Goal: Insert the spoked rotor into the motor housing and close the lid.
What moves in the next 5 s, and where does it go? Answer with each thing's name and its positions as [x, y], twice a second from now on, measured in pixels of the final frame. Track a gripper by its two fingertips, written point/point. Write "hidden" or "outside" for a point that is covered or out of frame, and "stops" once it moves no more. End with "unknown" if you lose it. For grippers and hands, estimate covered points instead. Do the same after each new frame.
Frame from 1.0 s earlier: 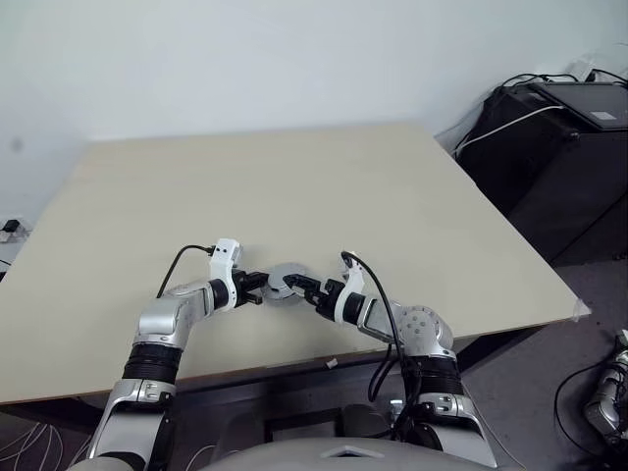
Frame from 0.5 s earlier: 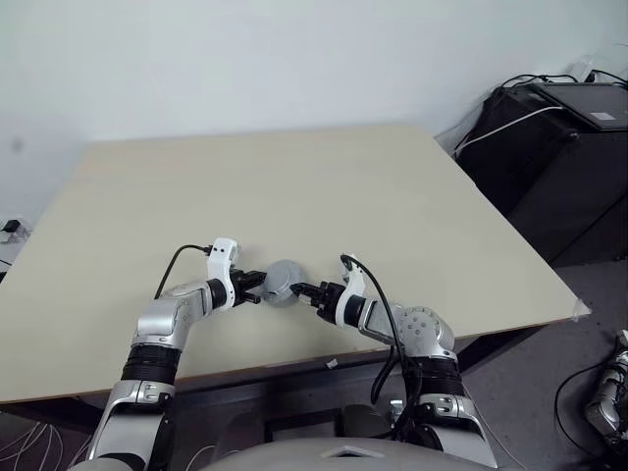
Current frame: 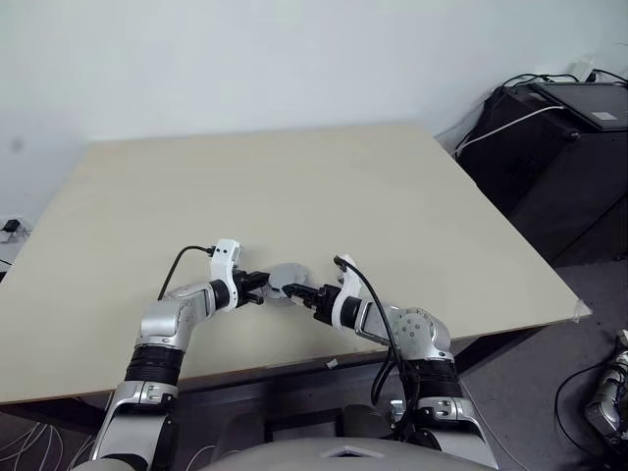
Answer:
gray round motor housing: [286, 286] [286, 284] [286, 282] [287, 281] [295, 271] [294, 252] [279, 263] [264, 282] [258, 286] [250, 285] [240, 281]
gray round lid: [287, 279] [287, 277] [286, 275] [288, 273] [296, 266] [293, 247] [278, 259] [263, 277] [257, 281] [249, 281] [240, 277]
left gripper: [271, 275]/[268, 287] [271, 275]/[267, 287] [269, 276]/[266, 287] [265, 274]/[261, 284] [252, 265]/[249, 278] [253, 292]/[252, 306] [260, 286]/[261, 305] [257, 283]/[259, 304] [255, 281]/[257, 303] [251, 279]/[251, 302] [241, 276]/[241, 298]
right gripper: [282, 287]/[289, 297] [286, 284]/[294, 294] [294, 282]/[299, 290] [297, 281]/[302, 290] [308, 272]/[314, 282] [308, 253]/[314, 267] [294, 264]/[300, 278] [281, 283]/[288, 296] [276, 285]/[283, 299] [280, 284]/[288, 298] [291, 281]/[300, 293]

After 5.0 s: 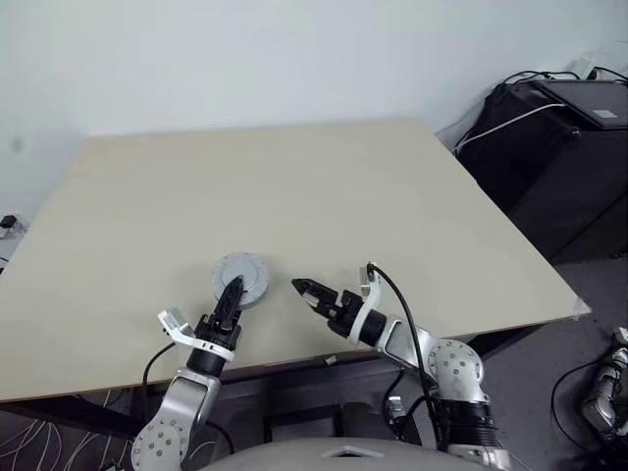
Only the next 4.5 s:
gray round motor housing: [240, 281] [226, 268] [222, 258] [218, 247] [214, 250] stops
gray round lid: [240, 277] [226, 264] [222, 253] [218, 242] [214, 246] stops
left gripper: [241, 276]/[241, 298] [229, 262]/[228, 283] [225, 250]/[224, 269] [222, 238]/[220, 254] [221, 242]/[218, 258] [211, 277]/[227, 281] [223, 294]/[257, 302] [234, 289]/[271, 305] [232, 288]/[270, 301] [231, 287]/[270, 298]
right gripper: [291, 281]/[300, 293] [309, 293]/[323, 295] [320, 304]/[342, 293] [331, 316]/[360, 291] [327, 312]/[357, 288] [320, 308]/[350, 284] [317, 303]/[349, 279] [325, 298]/[360, 277] [336, 292]/[374, 275] [343, 288]/[383, 274]

